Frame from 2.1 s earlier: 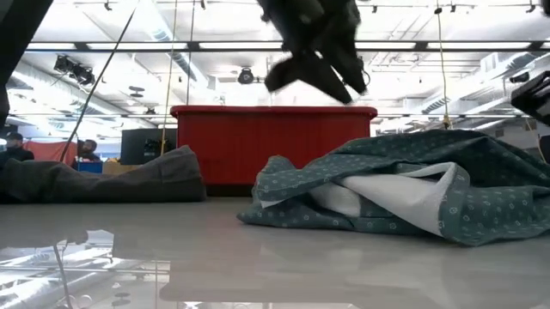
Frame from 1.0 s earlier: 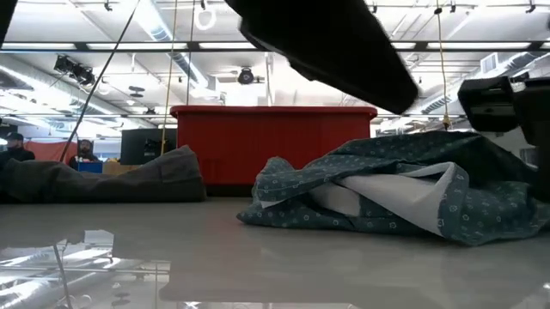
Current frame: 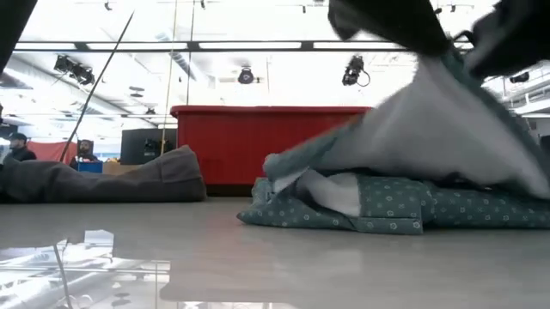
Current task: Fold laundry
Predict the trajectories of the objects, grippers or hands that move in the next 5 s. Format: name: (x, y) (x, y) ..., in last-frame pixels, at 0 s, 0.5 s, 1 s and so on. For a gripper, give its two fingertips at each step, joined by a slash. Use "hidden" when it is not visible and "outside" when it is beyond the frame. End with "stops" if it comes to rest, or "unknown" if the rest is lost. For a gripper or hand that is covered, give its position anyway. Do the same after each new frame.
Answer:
teal patterned shirt: (417, 167) (396, 177) (375, 187) (372, 189) stops
robot's left gripper: (434, 47)/(434, 47) (326, 75)/(326, 75) (289, 129)/(289, 129) (257, 130)/(262, 130) (283, 118)/(289, 113) (267, 102)/(275, 96) (258, 65)/(268, 55) (314, 90)/(323, 81) (228, 156)/(233, 152) outside (237, 41)/(240, 22)
robot's right gripper: (467, 81)/(467, 81) (395, 41)/(394, 41) (404, 101)/(404, 101) (414, 141)/(412, 146) (423, 182)/(420, 182) (348, 133)/(348, 133) (329, 175)/(330, 171) (334, 108)/(340, 114) (347, 107)/(342, 121) (305, 159)/(295, 160) (311, 184)/(308, 185)

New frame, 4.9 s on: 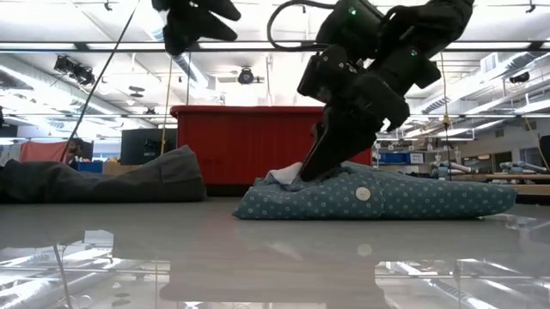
teal patterned shirt: (372, 192) (361, 182) (368, 191) (370, 192) (370, 192) (373, 193) (381, 194) (387, 195) (385, 181) (370, 142) (265, 140)
robot's left gripper: (236, 36)/(239, 17) (243, 65)/(244, 48) (245, 95)/(247, 81) (248, 94)/(242, 79) (268, 120)/(254, 90) (288, 192)/(294, 189) (302, 211)/(306, 210) (284, 219)/(286, 219) (273, 223)/(275, 223) (274, 89)/(274, 86) (229, 63)/(229, 62)
robot's right gripper: (304, 177)/(300, 180) (299, 110)/(298, 110) (298, 156)/(302, 159) (327, 114)/(329, 127) (391, 95)/(369, 115) (458, 142)/(428, 150) (467, 193)/(447, 194) (495, 144)/(474, 150) (545, 239)/(465, 220) outside (340, 89)/(340, 91)

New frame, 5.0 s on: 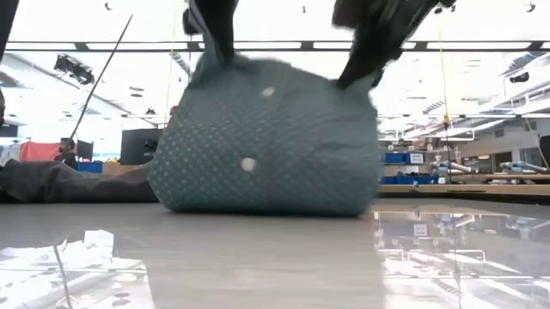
teal patterned shirt: (265, 140) (252, 182) (254, 183) (273, 185) (321, 182) (325, 182) (325, 182) (325, 182) (325, 185) (335, 187) (333, 180)
folded dark gray trousers: (105, 179) (103, 181) (109, 181) (110, 181) (110, 181) (103, 183) (115, 185) stops
robot's left gripper: (229, 63)/(229, 62) (232, 178)/(233, 178) (253, 167)/(258, 164) (258, 138)/(267, 132) (206, 153)/(216, 152) (173, 171)/(185, 174) (207, 165)/(221, 162) (281, 95)/(271, 91) (315, 156)/(287, 181) (329, 203)/(319, 221) (340, 214)/(341, 213)
robot's right gripper: (340, 89)/(340, 91) (310, 172)/(317, 179) (289, 113)/(292, 125) (296, 185)/(300, 193) (368, 137)/(369, 153) (425, 119)/(428, 136) (444, 140)/(446, 155) (433, 135)/(436, 150) (458, 128)/(457, 149) (485, 120)/(483, 145) (493, 114)/(495, 141)

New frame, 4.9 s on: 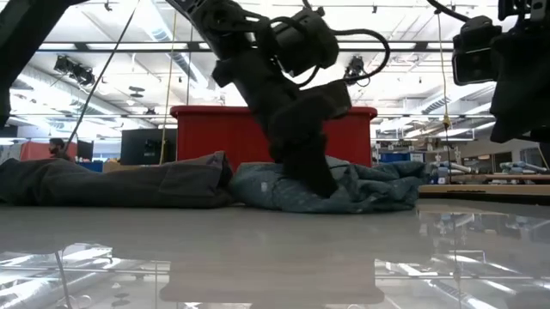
teal patterned shirt: (327, 185) (361, 156) (361, 167) (361, 177) (361, 188) (327, 188) (318, 187) (322, 187) (327, 185) (316, 165) (285, 140)
robot's left gripper: (324, 230)/(325, 231) (377, 107)/(379, 105) (379, 125)/(386, 114) (394, 97)/(430, 52) (408, 166)/(459, 154) (326, 136)/(347, 128) (371, 155)/(411, 152) (358, 227)/(378, 238) (366, 238)/(370, 239) (356, 164)/(359, 163) (344, 80)/(347, 77)
robot's right gripper: (495, 115)/(496, 142) (487, 107)/(497, 137) (487, 100)/(491, 134) (492, 135)/(492, 155) (459, 181)/(462, 188) (471, 149)/(479, 172) (465, 158)/(474, 177) (491, 168)/(503, 186) (483, 157)/(496, 177) (478, 154)/(490, 174) (462, 152)/(474, 170)

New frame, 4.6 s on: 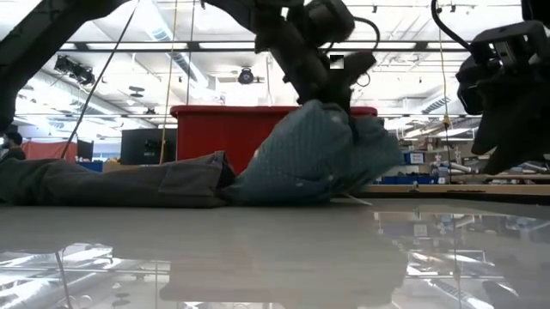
teal patterned shirt: (313, 160) (278, 135) (243, 111) (208, 113) (203, 80) (198, 123) (193, 141) (205, 144) (210, 148) stops
robot's left gripper: (354, 144)/(357, 142) (336, 64)/(338, 61) (268, 65)/(270, 62) (199, 109)/(200, 106) (207, 44)/(207, 40) (213, 83)/(213, 79) (185, 120)/(186, 91) (199, 86)/(200, 59) (199, 54)/(203, 35) (224, 90)/(230, 75) (217, 106)/(226, 101)
robot's right gripper: (475, 155)/(487, 174) (458, 152)/(470, 170) (433, 158)/(448, 174) (414, 160)/(431, 176) (397, 153)/(413, 168) (393, 155)/(409, 170) (392, 156)/(407, 171) (394, 156)/(410, 171) (403, 161)/(418, 175) (406, 162)/(421, 176) (418, 167)/(433, 181)

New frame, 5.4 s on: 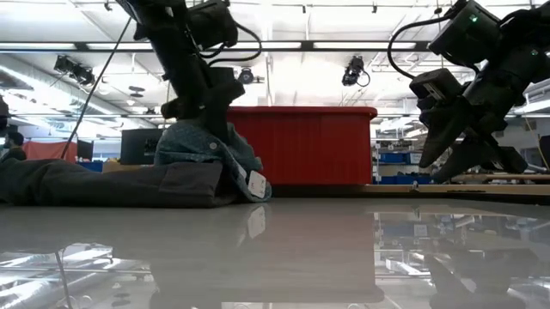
teal patterned shirt: (211, 157) (188, 149) (154, 147) (131, 146) (124, 145) (116, 148) (104, 150) (98, 151) stops
robot's left gripper: (215, 145)/(227, 144) (203, 118)/(206, 117) (90, 149)/(96, 149) (105, 113)/(117, 111) (196, 78)/(204, 71) (107, 139)/(114, 141) (92, 128)/(97, 128) (70, 167)/(73, 166) (130, 93)/(132, 92) (165, 62)/(167, 61) (213, 66)/(223, 56)
robot's right gripper: (422, 168)/(436, 183) (418, 169)/(432, 183) (416, 170)/(429, 183) (414, 169)/(427, 183) (372, 114)/(374, 129) (360, 110)/(362, 126) (335, 111)/(338, 130) (224, 109)/(229, 124) (222, 185)/(232, 195) (235, 146)/(244, 162) (292, 87)/(298, 98)

